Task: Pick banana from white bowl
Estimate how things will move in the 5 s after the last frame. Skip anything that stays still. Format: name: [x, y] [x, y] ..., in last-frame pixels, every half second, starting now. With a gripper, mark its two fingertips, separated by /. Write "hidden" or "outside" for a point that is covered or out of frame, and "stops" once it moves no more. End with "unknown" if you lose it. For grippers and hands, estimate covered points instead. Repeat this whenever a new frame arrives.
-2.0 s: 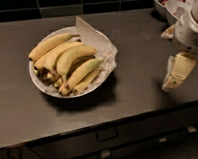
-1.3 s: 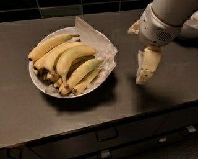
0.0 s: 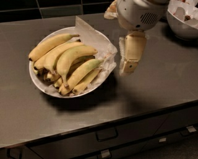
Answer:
robot gripper: [106, 16]/[123, 75] [106, 19]/[122, 73] [103, 23]/[117, 72] [99, 27]/[111, 70] [97, 34]/[107, 70] [95, 40]/[105, 73] [90, 45]/[100, 75] [88, 48]/[97, 76] [87, 50]/[96, 77] [87, 54]/[94, 75] [86, 57]/[93, 75]

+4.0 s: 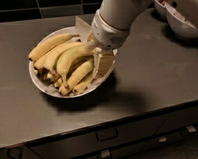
robot gripper: [87, 50]/[96, 77] [87, 54]/[94, 75] [86, 57]/[93, 75] [86, 58]/[92, 76] [86, 58]/[92, 75] [85, 59]/[91, 77] [85, 59]/[91, 78] [85, 60]/[90, 78] [85, 61]/[89, 74] stops

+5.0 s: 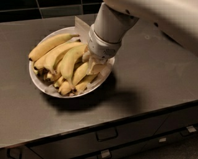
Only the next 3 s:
long yellow banana: [81, 75] [82, 74] [85, 74] [88, 69] [89, 64] [88, 58] [87, 53]
robot gripper: [85, 61]/[89, 74] [88, 60]/[91, 73] [91, 60]/[95, 72] [95, 55]/[99, 68] [96, 47]/[100, 61] [95, 38]/[100, 53] [94, 29]/[100, 44]

